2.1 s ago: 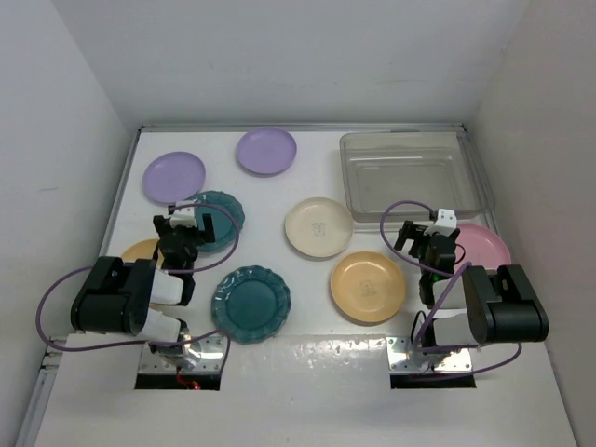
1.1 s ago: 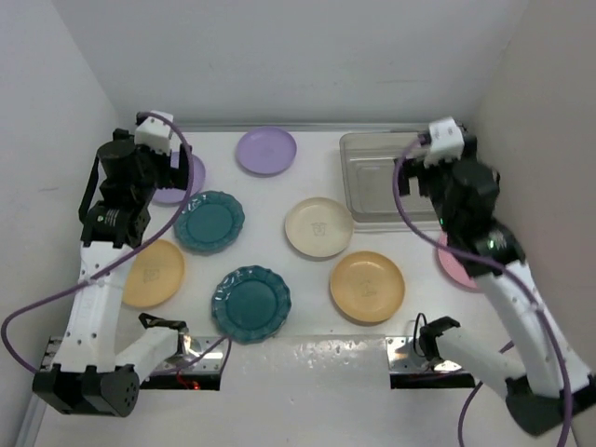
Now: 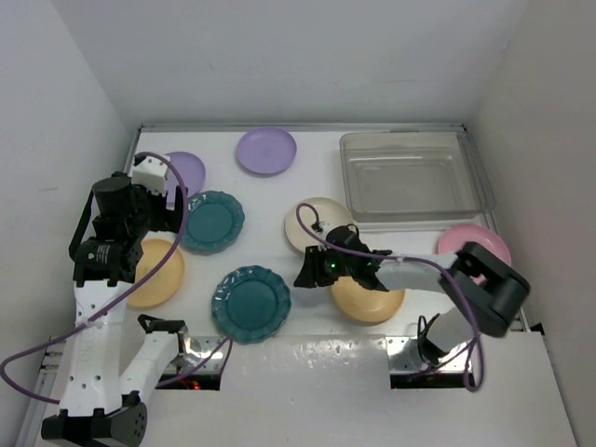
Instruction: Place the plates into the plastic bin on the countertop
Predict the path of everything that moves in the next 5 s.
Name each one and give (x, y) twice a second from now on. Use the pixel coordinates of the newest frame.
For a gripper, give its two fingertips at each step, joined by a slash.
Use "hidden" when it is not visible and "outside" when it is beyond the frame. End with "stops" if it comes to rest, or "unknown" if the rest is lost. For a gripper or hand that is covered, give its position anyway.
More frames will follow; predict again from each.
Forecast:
teal scalloped plate: (251, 304) (251, 304) (248, 298) (254, 261) (297, 198) (394, 159) (390, 185) stops
teal scalloped plate: (210, 222) (210, 222) (210, 222) (210, 222) (210, 222) (210, 222) (210, 222) (210, 222) (209, 222) (212, 220) (250, 187)
robot's left gripper: (143, 198)/(182, 208) (143, 198)/(181, 208) (142, 198)/(180, 208) (145, 195)/(182, 207) (147, 188)/(183, 200) (155, 185)/(189, 198) (159, 187)/(193, 200) (132, 223)/(168, 229) (112, 238)/(149, 239) (111, 236)/(148, 236) (114, 224)/(151, 225)
robot's right gripper: (293, 284)/(301, 283) (282, 300)/(286, 300) (279, 297)/(279, 297) (279, 254)/(279, 255) (325, 173)/(325, 174) (410, 183)/(410, 184) (405, 165)/(422, 191) (310, 142)/(340, 146) (233, 216)/(246, 221) (239, 218)/(240, 219) (265, 194)/(265, 194)

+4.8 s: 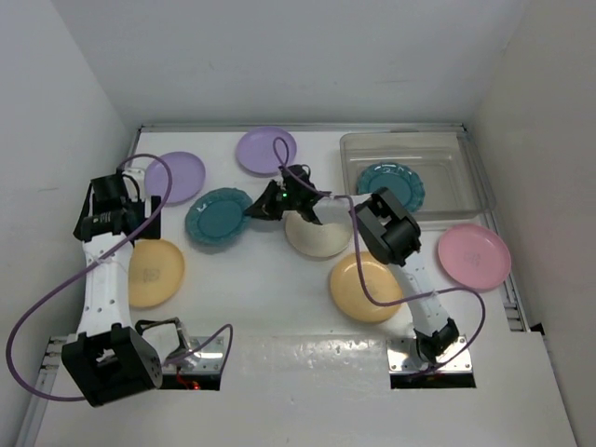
teal scalloped plate: (220, 216) (314, 127) (369, 159) (392, 180) (392, 185) stops
cream plate: (319, 227) (319, 227) (319, 227) (319, 227) (319, 227) (319, 227) (316, 235) (301, 213) (349, 158) (381, 165) (395, 180)
robot's left gripper: (114, 230)/(151, 231) (117, 221)/(154, 223) (119, 216)/(155, 219) (125, 213)/(160, 217) (183, 188)/(210, 201) (278, 193)/(295, 207) (291, 218)/(294, 220) (278, 199)/(278, 199) (318, 119)/(318, 119) (363, 156)/(363, 156) (371, 169)/(371, 170)
robot's right gripper: (246, 211)/(247, 212) (340, 142)/(340, 143) (412, 184)/(413, 185) (405, 184)/(410, 198) (407, 186)/(421, 203) (399, 183)/(421, 196) (402, 192)/(427, 203) (391, 187)/(416, 195) (396, 176)/(419, 187) (419, 191)/(443, 205) (415, 202)/(439, 215)

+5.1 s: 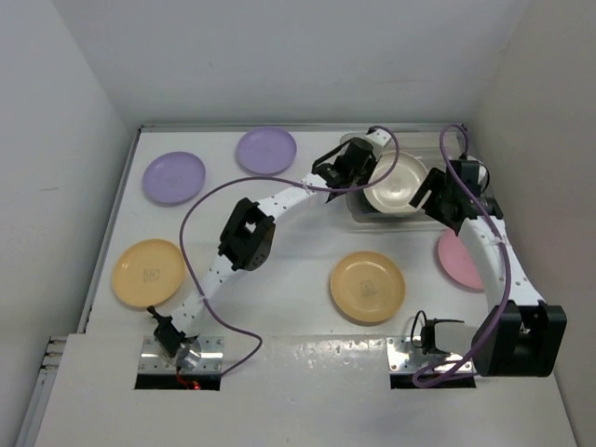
orange plate: (368, 287) (368, 287) (368, 287) (341, 280) (323, 168) (396, 158) (393, 175) (395, 183) stops
pink plate: (474, 256) (474, 256) (474, 256) (474, 256) (474, 256) (474, 256) (474, 256) (474, 256) (473, 255) (472, 253) (463, 248)
robot's left gripper: (367, 170)/(371, 172) (353, 155)/(373, 170) (219, 129)/(245, 144) (136, 173)/(167, 180) (126, 179)/(158, 184) (130, 180)/(161, 186) (131, 180)/(162, 186) (132, 180)/(162, 186) (140, 178)/(170, 184) (144, 180)/(173, 186) (145, 180)/(174, 186)
robot's right gripper: (416, 202)/(440, 216) (415, 204)/(440, 216) (393, 276)/(411, 283) (381, 280)/(382, 280) (360, 166)/(360, 166) (421, 177)/(422, 177) (416, 193)/(419, 197) (423, 183)/(448, 204) (465, 270)/(474, 299) (464, 274)/(469, 294) (477, 278)/(477, 279)

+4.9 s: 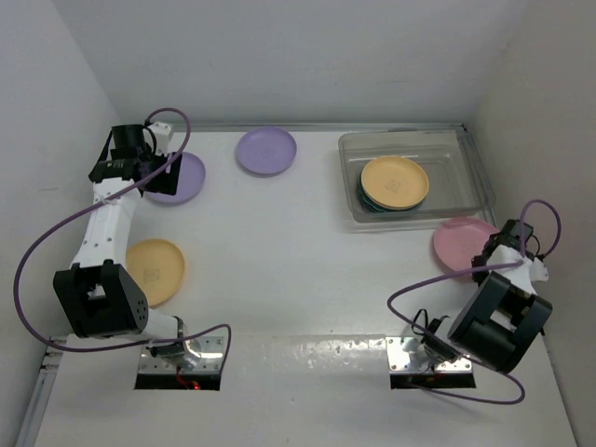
pink plate: (468, 246) (437, 256) (379, 243) (342, 174) (380, 172) (394, 179) stops
purple plate: (266, 151) (266, 151) (266, 151) (266, 151) (266, 151) (266, 151) (266, 151) (266, 151) (266, 151) (269, 156) (283, 176)
robot's left gripper: (144, 180)/(173, 186) (159, 168)/(187, 176) (166, 164)/(193, 173) (162, 172)/(190, 180) (154, 178)/(182, 187) (156, 181)/(183, 190) (157, 181)/(185, 190) (170, 178)/(196, 187) (238, 153)/(260, 157) (244, 163)/(251, 164) (256, 170)/(256, 170)
robot's right gripper: (475, 278)/(475, 279) (458, 284)/(458, 285) (394, 284)/(395, 284) (329, 197)/(330, 198) (421, 184)/(421, 184) (418, 198)/(422, 201) (423, 196)/(424, 197) (427, 177)/(441, 188) (422, 191)/(437, 201) (421, 189)/(437, 197) (361, 164)/(385, 165)

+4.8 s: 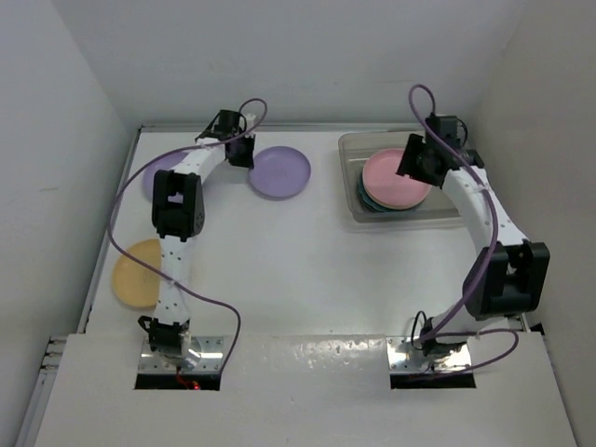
purple plate: (279, 172) (291, 183) (286, 195) (368, 161) (394, 170) (397, 176) stops
orange plate: (149, 273) (149, 273) (149, 273) (149, 273) (149, 273) (149, 273) (154, 267) (203, 234) (256, 210) (268, 211) (268, 215)
robot's left gripper: (255, 167)/(255, 167) (268, 151)/(268, 151) (270, 173)/(270, 173) (215, 159)/(238, 169) (160, 181)/(187, 186) (118, 222)/(148, 220) (115, 282)/(122, 280) (163, 229)/(163, 229) (239, 189)/(239, 189) (241, 193)/(241, 193) (243, 196)/(243, 196)
robot's right gripper: (400, 171)/(420, 177) (313, 171)/(334, 168) (316, 189)/(317, 189) (395, 163)/(395, 164) (425, 183)/(427, 184) (413, 178)/(436, 188) (394, 163)/(421, 169) (332, 172)/(356, 170) (282, 198)/(299, 195) (296, 199)/(309, 197) (300, 198)/(301, 198)

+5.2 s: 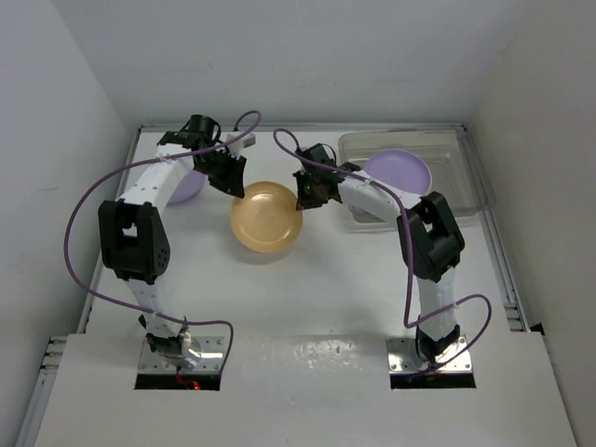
orange plate: (266, 217) (316, 151) (402, 160) (398, 175) stops
purple plate: (174, 178) (174, 178) (174, 178) (174, 178) (174, 178) (176, 180) (197, 196) (264, 209) (268, 212) (280, 211) (355, 184)
robot's left gripper: (241, 194)/(244, 196) (193, 174)/(217, 180) (169, 185)/(195, 188) (167, 185)/(193, 188) (120, 185)/(148, 176) (138, 191)/(152, 187) (172, 196)/(172, 196) (242, 191)/(242, 191) (251, 197)/(251, 197) (231, 186)/(250, 194) (184, 186)/(206, 186)
robot's right gripper: (301, 206)/(301, 206) (353, 159)/(353, 159) (430, 177)/(431, 177) (419, 181)/(434, 193) (419, 174)/(440, 184) (411, 175)/(432, 182) (375, 157)/(398, 157) (296, 187)/(316, 181) (300, 202)/(307, 201) (314, 197)/(315, 197) (422, 158)/(423, 159)

